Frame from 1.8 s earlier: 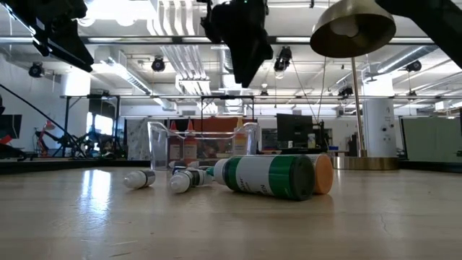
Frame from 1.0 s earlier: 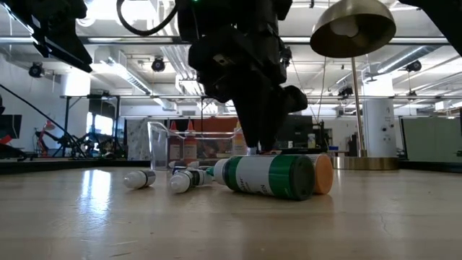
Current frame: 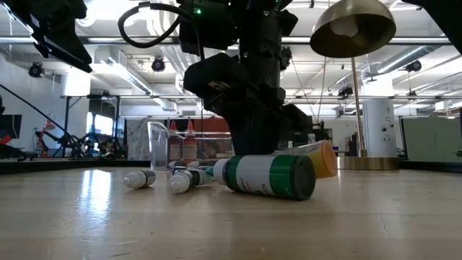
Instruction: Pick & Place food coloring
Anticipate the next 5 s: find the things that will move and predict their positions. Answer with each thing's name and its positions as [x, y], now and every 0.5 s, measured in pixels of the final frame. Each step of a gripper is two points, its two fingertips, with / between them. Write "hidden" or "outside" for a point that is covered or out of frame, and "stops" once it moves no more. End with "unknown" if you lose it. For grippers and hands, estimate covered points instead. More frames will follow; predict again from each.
large orange food coloring bottle: [295, 163] [292, 161] [284, 147] [257, 78] [276, 113] [291, 138] [295, 144] [293, 144] stops
robot's left gripper: [91, 73]/[93, 69] [91, 73]/[93, 69] [91, 73]/[93, 69] [86, 76]/[87, 72] [81, 79]/[82, 75] [81, 79]/[82, 75] [78, 79]/[76, 72] [84, 71]/[82, 63] [86, 70]/[85, 61] [90, 69]/[90, 59] [94, 66]/[94, 56]
robot's right gripper: [247, 175]/[257, 177] [256, 183]/[267, 184] [235, 144]/[244, 145] [251, 68]/[260, 71] [275, 104]/[284, 106] [286, 119]/[296, 120] [289, 133]/[299, 134] [282, 130]/[296, 131] [275, 122]/[293, 122] [282, 113]/[306, 116] [279, 131]/[302, 133]

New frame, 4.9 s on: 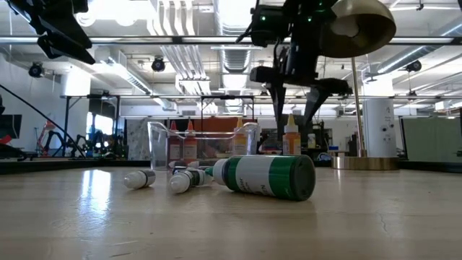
large orange food coloring bottle: [292, 144] [288, 138] [284, 131] [258, 121] [227, 109] [233, 138] [237, 144] stops
robot's right gripper: [279, 125]/[303, 128] [283, 134]/[300, 135] [285, 129]/[293, 130] [247, 46]/[253, 48] [226, 97]/[232, 99] [230, 127]/[237, 128] [231, 130]/[241, 131] [227, 111]/[238, 112] [192, 92]/[204, 97] [238, 109]/[253, 108] [281, 117]/[290, 117]

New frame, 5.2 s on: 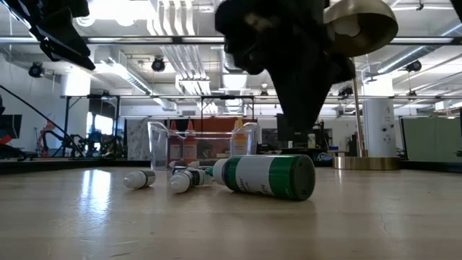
large green food coloring bottle: [263, 176] [263, 176] [267, 176] [273, 171] [258, 126] [228, 78] [203, 106] [191, 136] [190, 145] [192, 145] [194, 145]
robot's left gripper: [93, 72]/[91, 64] [86, 76]/[84, 68] [86, 76]/[84, 68] [86, 76]/[83, 68] [84, 77]/[82, 69] [84, 77]/[82, 69] [83, 78]/[81, 70] [79, 80]/[77, 72] stops
robot's right gripper: [294, 127]/[302, 130] [230, 112]/[246, 122] [215, 163]/[240, 170] [236, 189]/[254, 191] [213, 107]/[224, 109] [231, 75]/[243, 78] [190, 92]/[202, 94] [185, 127]/[198, 128] [184, 131]/[201, 132] [182, 125]/[199, 125] [190, 121]/[209, 127]

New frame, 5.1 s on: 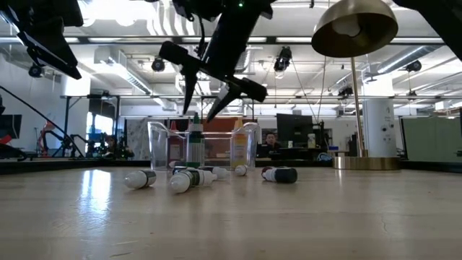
large green food coloring bottle: [195, 144] [195, 144] [195, 144] [195, 144] [198, 146] [200, 152] [201, 159] [204, 160] [222, 165] stops
small red dropper bottle: [214, 173] [214, 173] [214, 173] [214, 173] [215, 173] [219, 174] [224, 174] [225, 174] [214, 175] stops
robot's left gripper: [79, 80]/[77, 72] [79, 80]/[78, 72] [87, 75]/[86, 67] [87, 76]/[86, 67] [87, 76]/[86, 67] [87, 76]/[85, 67] [86, 76]/[85, 67] [84, 85]/[82, 78] [79, 93]/[76, 85] stops
robot's right gripper: [186, 113]/[204, 120] [194, 109]/[211, 116] [185, 124]/[202, 130] [188, 126]/[203, 130] [195, 131]/[205, 134] [198, 91]/[204, 93] [199, 90]/[199, 90] [210, 95]/[219, 100] [223, 156]/[246, 160] [214, 145]/[235, 149] [233, 174]/[249, 173]

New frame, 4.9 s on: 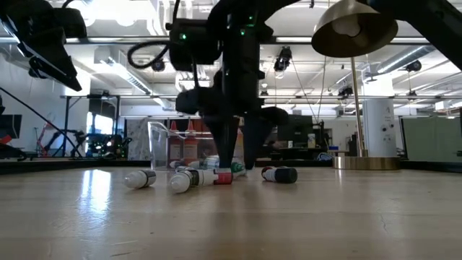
robot's left gripper: [78, 92]/[75, 84] [78, 92]/[75, 84] [82, 90]/[80, 81] [85, 88]/[83, 80] [85, 88]/[83, 80] [85, 88]/[83, 79] [85, 88]/[83, 79] stops
robot's right gripper: [228, 170]/[246, 170] [229, 173]/[238, 173] [282, 93]/[291, 97] outside outside outside outside outside [439, 58]/[422, 75] outside outside

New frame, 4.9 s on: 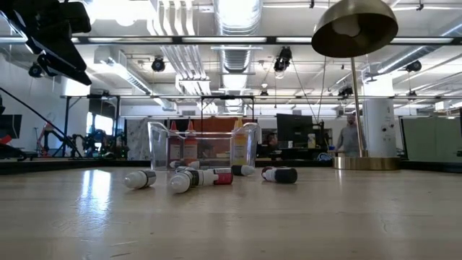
large green food coloring bottle: hidden hidden hidden hidden hidden hidden [333, 95] [260, 104] [219, 118] [222, 138] [220, 142]
robot's left gripper: [88, 87]/[86, 77] [88, 87]/[86, 77] [88, 87]/[86, 78] [88, 87]/[86, 78] [88, 87]/[86, 77] [89, 86]/[87, 77] [97, 81]/[96, 70] [92, 83]/[91, 70] [92, 83]/[91, 71] [87, 94]/[86, 83] [89, 93]/[88, 82]
robot's right gripper: outside outside outside outside outside outside [311, 60]/[320, 63] [231, 65]/[239, 67] [215, 112]/[222, 113] [221, 125]/[229, 126] [220, 125]/[231, 126]

